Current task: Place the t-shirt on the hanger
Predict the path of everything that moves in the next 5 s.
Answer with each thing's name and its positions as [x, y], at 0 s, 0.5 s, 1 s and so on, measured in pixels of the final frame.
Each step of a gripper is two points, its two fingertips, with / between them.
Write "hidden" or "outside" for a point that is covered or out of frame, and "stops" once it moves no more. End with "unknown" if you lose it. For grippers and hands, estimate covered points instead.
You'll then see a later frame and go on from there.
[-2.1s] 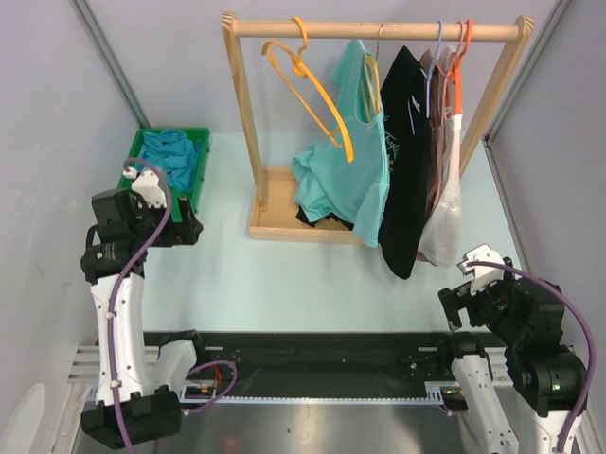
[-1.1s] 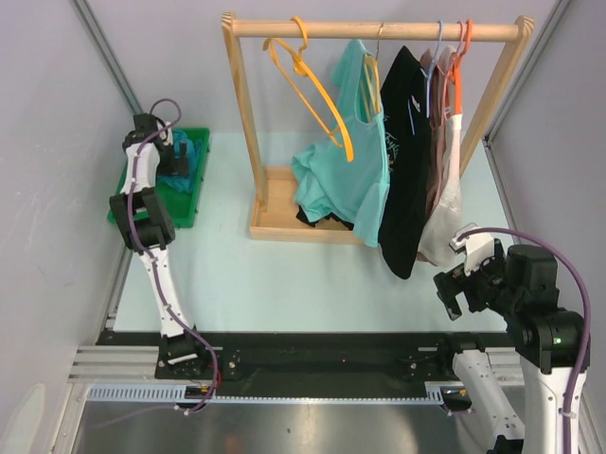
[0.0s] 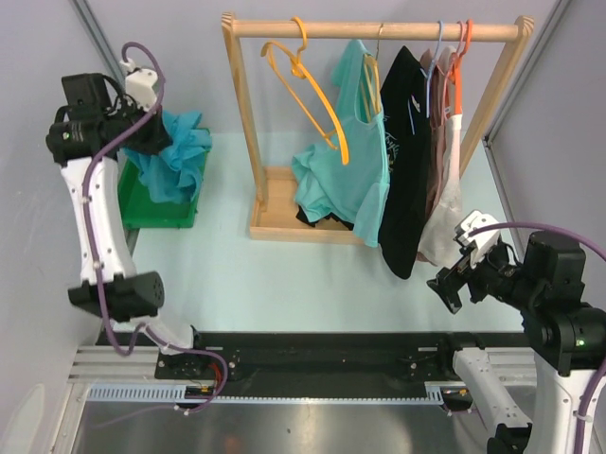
teal t-shirt: [170, 157] [244, 220] [291, 271] [278, 265] [266, 262] [266, 262] [266, 262] [267, 263] [275, 262] [294, 262] [304, 269]
robot's left gripper: [172, 141]/[172, 141] [236, 211]/[236, 211] [262, 252]/[262, 252] [204, 247]/[227, 236] [178, 226]/[201, 217] [153, 223]/[186, 219] [153, 227]/[186, 222] [164, 229]/[195, 226] [174, 230]/[202, 242] [226, 256]/[235, 289] [237, 272]/[237, 272]
robot's right gripper: [429, 279]/[459, 249] [421, 281]/[447, 247] [414, 281]/[434, 246] [397, 294]/[406, 264] [318, 306]/[313, 277] [245, 288]/[244, 268] [250, 283]/[250, 272] [266, 276]/[266, 276] [283, 238]/[283, 238] [319, 233]/[319, 233] [338, 237]/[338, 237]

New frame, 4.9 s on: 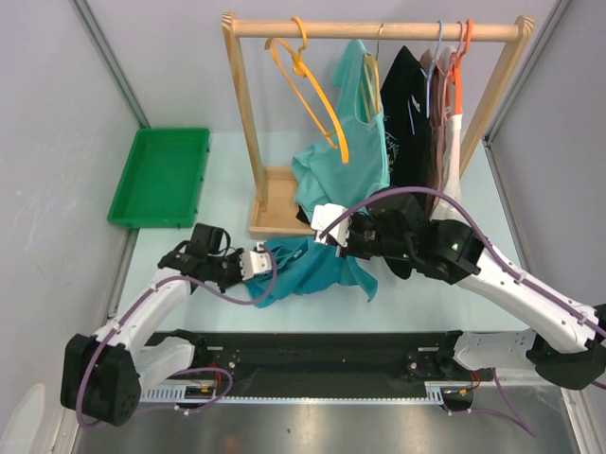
teal t-shirt: [309, 268] [278, 278] [280, 279] [279, 284] [279, 285] [286, 268] [299, 250] [301, 266] [304, 277] [307, 285] [309, 288]
robot's left gripper: [246, 276]/[247, 280] [179, 258]/[189, 267] [244, 247]/[245, 279] [282, 245]/[273, 269] [297, 250]/[294, 255] [275, 243]/[275, 243] [217, 120]/[217, 120] [227, 208]/[227, 208] [245, 263]/[245, 263] [246, 269]/[255, 291] [236, 215]/[254, 244]
robot's right gripper: [334, 235]/[334, 235] [353, 247]/[353, 247] [357, 250]/[357, 250] [378, 286]/[378, 286] [382, 290]/[382, 290] [381, 270]/[381, 270] [393, 142]/[393, 142] [381, 207]/[381, 207] [364, 253]/[364, 253] [361, 285]/[365, 254] [360, 214]/[381, 171]

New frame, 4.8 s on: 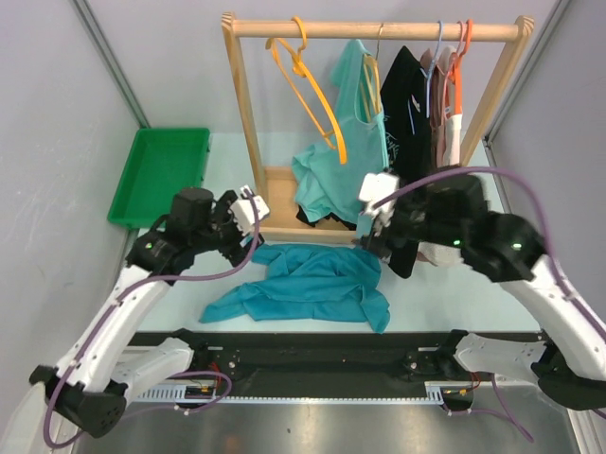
yellow-orange plastic hanger: [306, 93] [306, 91] [308, 85] [309, 86] [322, 172] [322, 246] [322, 265] [329, 265] [341, 270] [367, 280] [387, 295]
robot's left gripper: [240, 219]/[257, 247] [226, 215]/[247, 248] [217, 223]/[240, 257] [216, 222]/[239, 256] [226, 210]/[249, 245] [250, 226]/[262, 265] [275, 273]/[275, 275] [275, 286]/[275, 289] [276, 287]/[276, 289] [265, 279]/[266, 299] [269, 286]/[264, 303]
robot's right gripper: [353, 238]/[366, 197] [330, 143]/[363, 107] [318, 119]/[323, 115] [325, 110]/[328, 108] [370, 202]/[372, 199] [380, 273]/[380, 269] [374, 286]/[378, 245] [344, 274]/[345, 232] [314, 258]/[314, 258] [352, 267]/[352, 266] [366, 283]/[366, 282]

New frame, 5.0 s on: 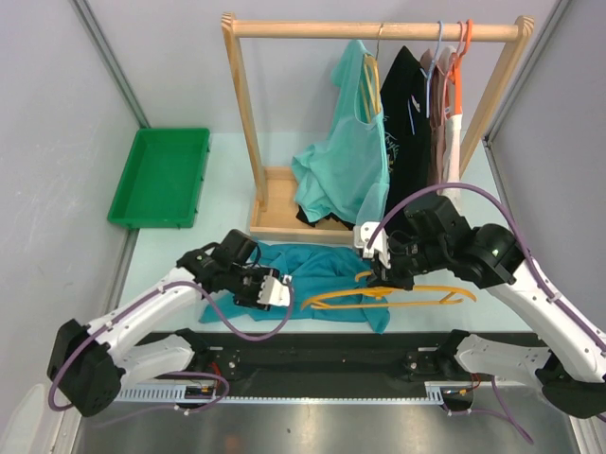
yellow-orange plastic hanger: [387, 295] [382, 279] [372, 270] [357, 260] [345, 255] [338, 256] [332, 259] [326, 258] [318, 261] [315, 264] [314, 265]
robot's left gripper: [268, 286]/[263, 303] [268, 270]/[268, 270] [268, 265]/[268, 265] [268, 263]/[268, 263] [266, 265]/[266, 265] [267, 257]/[267, 257] [273, 257]/[273, 257] [283, 255]/[283, 255] [281, 253]/[281, 254] [262, 244]/[261, 257] [250, 257]/[249, 277]
robot's right gripper: [367, 282]/[367, 281] [358, 272]/[358, 271] [360, 248]/[360, 247] [336, 254]/[336, 253] [328, 246]/[328, 245] [324, 251]/[324, 250] [317, 250]/[317, 249] [306, 255]/[306, 254] [304, 252]/[304, 251] [296, 257]/[296, 256] [301, 261]/[301, 260]

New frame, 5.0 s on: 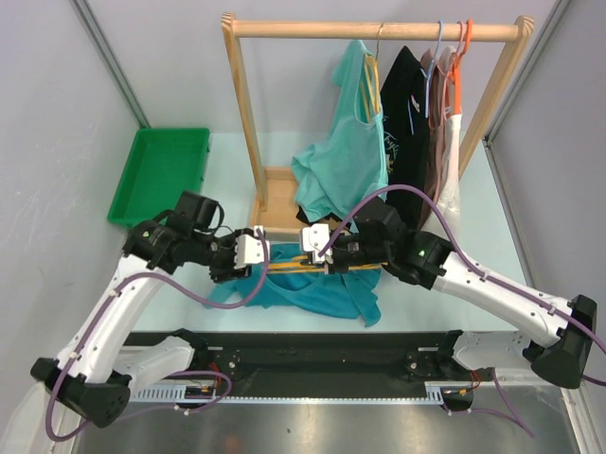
teal t-shirt: [306, 282] [306, 282] [307, 282] [307, 282] [307, 283] [307, 285] [305, 285] [303, 283] [297, 280] [290, 283] [290, 282]
yellow-orange plastic hanger: [314, 265] [313, 265] [311, 264] [307, 270] [301, 283] [293, 298] [290, 300] [284, 292] [272, 270] [271, 264] [270, 262]
robot's left gripper: [250, 258]/[249, 277] [265, 272]/[265, 276] [276, 269]/[276, 272] [282, 271]/[282, 274] [277, 285]/[276, 288] [268, 295]/[268, 298] [266, 298]/[265, 301] [257, 292]/[258, 295] [248, 272]/[249, 275] [239, 268]/[240, 271] [238, 266]/[239, 268]
robot's right gripper: [301, 261]/[301, 260] [299, 262]/[299, 261] [294, 259]/[294, 258] [284, 259]/[284, 258] [302, 263]/[307, 226] [314, 263]/[322, 240] [307, 277]/[314, 257] [333, 266]/[333, 266] [349, 259]/[349, 259] [351, 260]/[351, 260] [345, 258]/[345, 258]

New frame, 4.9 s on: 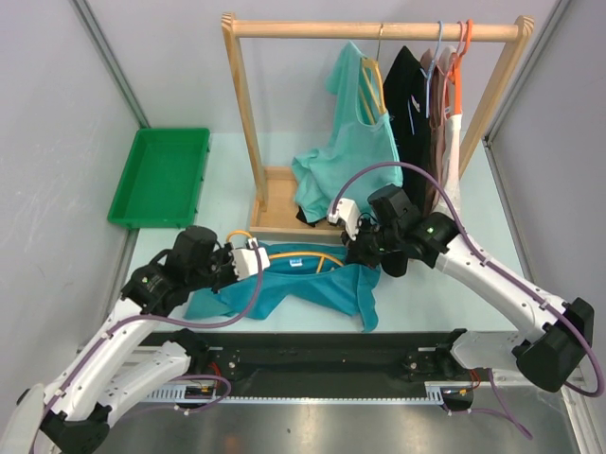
teal t-shirt: [290, 283] [294, 280] [297, 276] [301, 273] [302, 273] [301, 274] [303, 273] [306, 269] [316, 262] [334, 250] [327, 268]
yellow-orange plastic hanger: [269, 263] [278, 259] [287, 255] [297, 250] [298, 252] [298, 254] [303, 252] [309, 248] [315, 237] [319, 226] [311, 243]
robot's left gripper: [237, 266]/[238, 268] [257, 248]/[258, 250] [266, 243]/[266, 245] [272, 241]/[273, 243] [273, 242]/[273, 244] [273, 246]/[273, 248] [275, 247]/[275, 250] [258, 248]/[259, 251] [254, 211]/[262, 242] [291, 207]/[293, 225] [282, 225]/[283, 226]
robot's right gripper: [347, 259]/[347, 259] [324, 255]/[324, 255] [327, 245]/[333, 214] [307, 257]/[307, 231] [296, 252]/[297, 226] [284, 226]/[287, 208] [290, 225]/[290, 225] [304, 224]/[304, 224] [311, 208]/[311, 208] [314, 201]/[314, 201] [321, 235]/[331, 185]

